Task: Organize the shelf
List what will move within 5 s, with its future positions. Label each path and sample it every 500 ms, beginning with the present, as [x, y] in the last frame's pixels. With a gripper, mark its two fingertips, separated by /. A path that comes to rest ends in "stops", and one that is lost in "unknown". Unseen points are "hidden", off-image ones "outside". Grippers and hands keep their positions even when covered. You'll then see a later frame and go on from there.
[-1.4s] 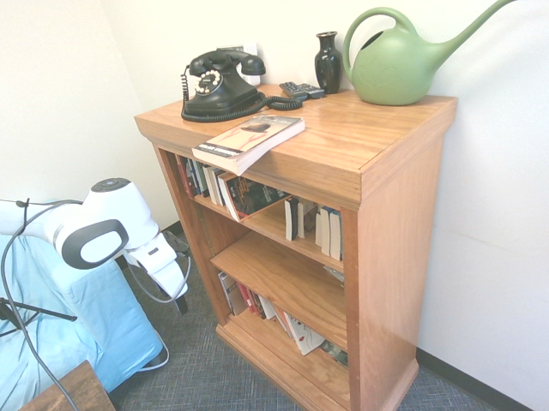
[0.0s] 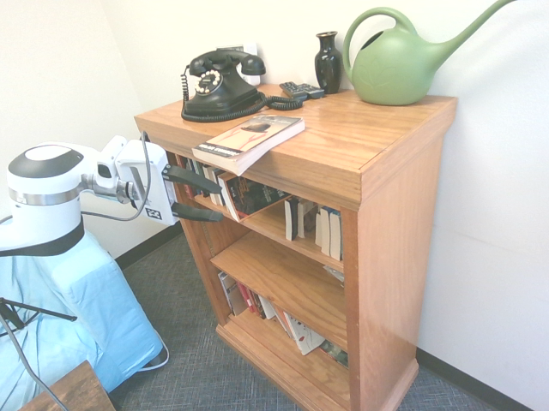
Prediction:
paperback book with bowler hat cover: [250, 142] [250, 142] [250, 142] [250, 142] [246, 140] [242, 138] [238, 136] [185, 164] [184, 211] [200, 212] [217, 214]
gripper: [213, 181]/[218, 208] [206, 148]/[215, 182] [224, 130]/[231, 164] [230, 130]/[236, 164] [233, 127]/[238, 149] [241, 131]/[242, 136] [223, 135]/[224, 138] [170, 169]/[171, 171] [172, 215]/[171, 216] [196, 233]/[194, 234] [213, 221]/[211, 222]

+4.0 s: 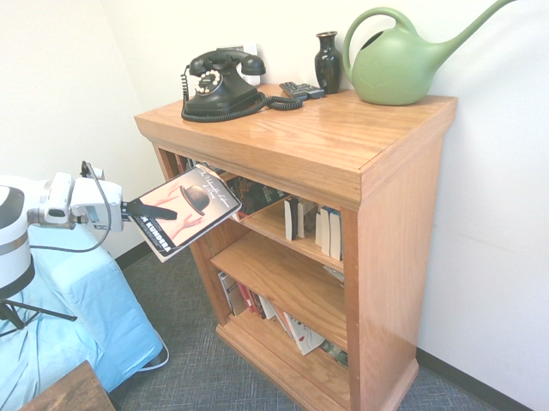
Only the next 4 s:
paperback book with bowler hat cover: [184, 211] [200, 212] [217, 214] [228, 213] [235, 209] [242, 203] [250, 200] stops
gripper: [172, 215]/[171, 216] [196, 233]/[194, 234] [213, 221]/[211, 222] [220, 218]/[218, 218] [229, 209]/[227, 209] [236, 204]/[234, 204] [244, 201]/[242, 201] [244, 201]/[242, 201] [241, 198]/[235, 198]

